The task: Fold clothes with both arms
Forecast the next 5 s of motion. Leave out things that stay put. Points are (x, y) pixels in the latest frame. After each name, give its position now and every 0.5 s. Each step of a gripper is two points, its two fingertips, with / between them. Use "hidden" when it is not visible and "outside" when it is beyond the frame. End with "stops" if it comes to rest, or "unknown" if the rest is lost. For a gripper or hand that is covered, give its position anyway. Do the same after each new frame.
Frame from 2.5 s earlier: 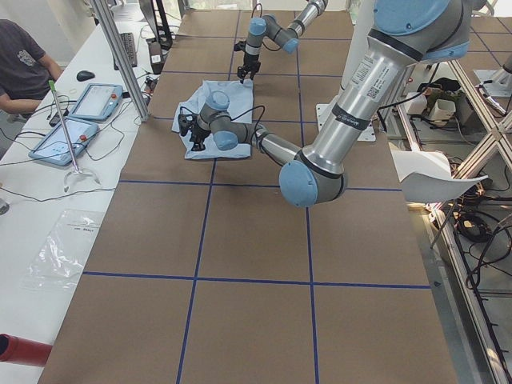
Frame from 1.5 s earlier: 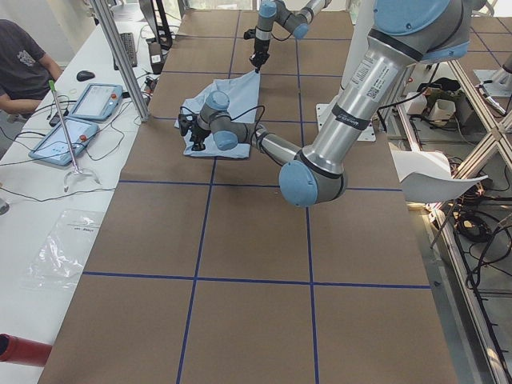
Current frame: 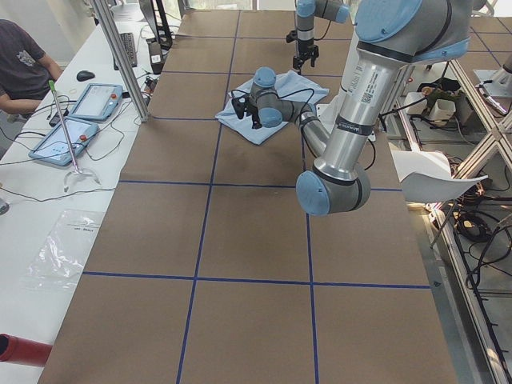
light blue shirt: (270, 106) (270, 106) (269, 106) (265, 108) (261, 110) (249, 114) (242, 117) stops
robot's left gripper: (255, 128)/(250, 117) (273, 136)/(267, 126) (270, 140)/(265, 131) (263, 140)/(260, 135) (237, 139)/(237, 139) (196, 133)/(196, 133) (185, 132)/(184, 127) (204, 136)/(204, 127) (215, 141)/(214, 131) stops
robot's right gripper: (298, 75)/(310, 67) (262, 67)/(274, 61) (248, 70)/(259, 64) (247, 70)/(258, 65) (247, 70)/(258, 65) (248, 71)/(259, 66) (255, 81)/(265, 75) (273, 97)/(280, 89) (286, 106)/(285, 94) (286, 106)/(281, 93) (282, 101)/(277, 88)

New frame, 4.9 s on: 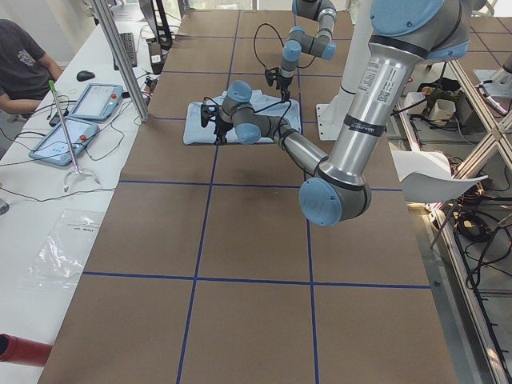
robot's right gripper: (283, 103)/(278, 90) (283, 89)/(279, 76) (281, 87)/(278, 75) (278, 93)/(280, 81) (279, 100)/(290, 94) (282, 102)/(294, 99) (283, 103)/(295, 100) (284, 104)/(296, 101) (285, 105)/(296, 103) (290, 106)/(292, 105) (292, 104)/(293, 104)

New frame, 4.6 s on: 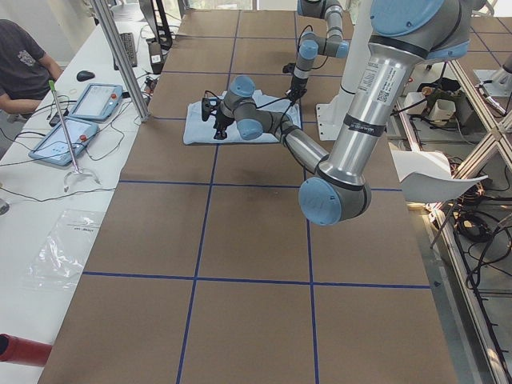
robot's left gripper: (216, 139)/(215, 129) (225, 135)/(224, 126) (265, 128)/(261, 119) (290, 135)/(284, 127) (298, 141)/(293, 133) (300, 141)/(295, 134) (299, 137)/(299, 136) (304, 119)/(304, 119) (297, 105)/(297, 105) (261, 106)/(261, 106) (228, 117)/(228, 117)
robot's right gripper: (292, 105)/(292, 105) (292, 104)/(293, 103) (293, 102)/(293, 102) (293, 102)/(293, 102) (293, 102)/(293, 102) (293, 102)/(293, 102) (293, 102)/(293, 102) (297, 94)/(298, 94) (289, 79)/(289, 79) (265, 80)/(265, 80) (238, 89)/(238, 88)

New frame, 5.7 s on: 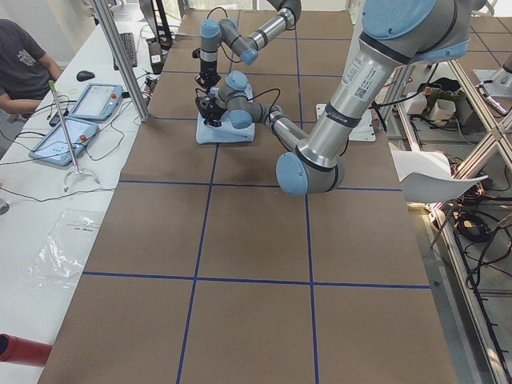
robot's left gripper: (206, 124)/(206, 124) (201, 130)/(201, 130) (194, 135)/(193, 131) (198, 147)/(197, 143) (197, 173)/(199, 165) (192, 215)/(205, 195) (202, 235)/(214, 211) (210, 254)/(222, 228) (209, 268)/(220, 242) (206, 266)/(218, 239) (208, 260)/(220, 234)
robot's right gripper: (208, 94)/(208, 94) (205, 98)/(206, 98) (193, 92)/(205, 89) (199, 83)/(210, 78) (213, 60)/(220, 53) (232, 41)/(236, 33) (246, 32)/(248, 24) (253, 22)/(254, 14) (255, 14)/(255, 7) stops

